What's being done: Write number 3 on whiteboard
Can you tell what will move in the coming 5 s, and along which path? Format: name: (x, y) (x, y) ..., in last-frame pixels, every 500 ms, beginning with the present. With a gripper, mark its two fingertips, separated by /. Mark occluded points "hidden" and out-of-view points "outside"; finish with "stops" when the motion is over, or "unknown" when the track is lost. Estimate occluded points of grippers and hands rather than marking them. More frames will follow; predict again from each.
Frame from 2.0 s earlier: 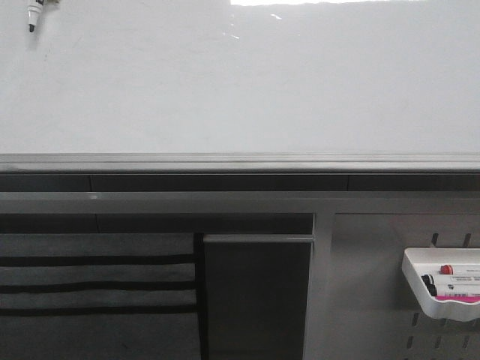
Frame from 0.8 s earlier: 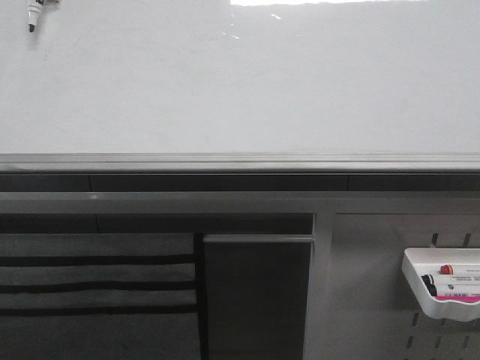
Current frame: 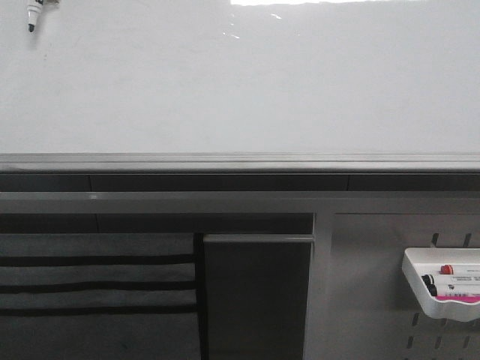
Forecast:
black whiteboard marker with taped red magnet: (36, 7) (36, 7) (36, 7) (36, 7) (36, 7) (36, 7) (35, 8) (33, 9) (29, 10) (31, 14) (100, 55)
left gripper: outside outside outside outside outside (38, 11)/(6, 7) (53, 13)/(17, 12) (50, 9)/(23, 8) (44, 8)/(24, 5) (30, 29)/(18, 17) (68, 102)/(61, 68)

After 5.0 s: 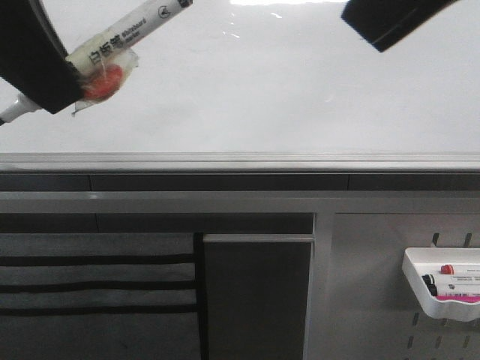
black whiteboard marker with taped red magnet: (101, 56) (161, 43) (167, 15) (175, 16) (183, 17) (258, 13) (400, 13) (384, 11) (275, 6) (287, 20) (299, 51)
left gripper: (69, 103)/(61, 69) (128, 100)/(122, 58) (145, 58)/(135, 24) (147, 56)/(135, 23) (149, 55)/(135, 22) (123, 12)/(107, 0) outside outside outside outside outside
right gripper: (353, 27)/(375, 45) (247, 2)/(255, 7) outside outside outside outside outside outside outside (303, 5)/(319, 8) (313, 35)/(331, 40)

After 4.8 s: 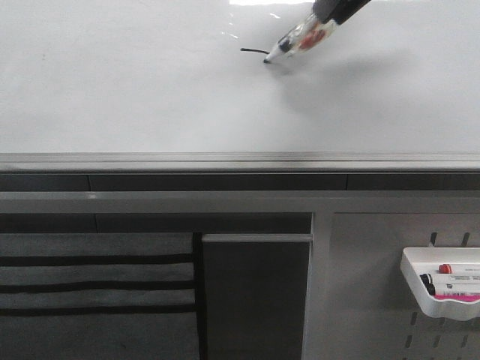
black whiteboard marker with taped red magnet: (303, 33) (293, 74) (256, 19) (249, 15) (241, 10) (189, 15) (191, 15) (191, 15) (191, 16) (185, 13) (90, 4)
left gripper: outside outside outside outside outside (59, 14)/(43, 0) (161, 79)/(149, 17) (158, 73)/(149, 21) (157, 71)/(149, 25) (157, 63)/(148, 20) (111, 15)/(96, 3)
right gripper: (317, 16)/(336, 21) (306, 59)/(324, 64) (284, 7)/(301, 14) outside outside (250, 2)/(259, 6) (241, 7)/(253, 11) (241, 6)/(253, 10) (242, 7)/(254, 10) (243, 7)/(255, 11) outside

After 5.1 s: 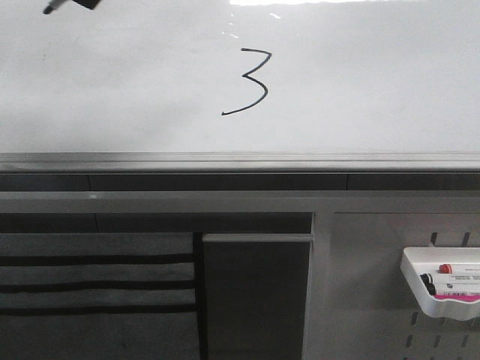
black whiteboard marker with taped red magnet: (60, 2) (26, 17) (23, 41) stops
left gripper: (95, 4)/(79, 0) (30, 48)/(31, 13) (34, 71)/(40, 35) outside outside outside outside outside outside outside outside

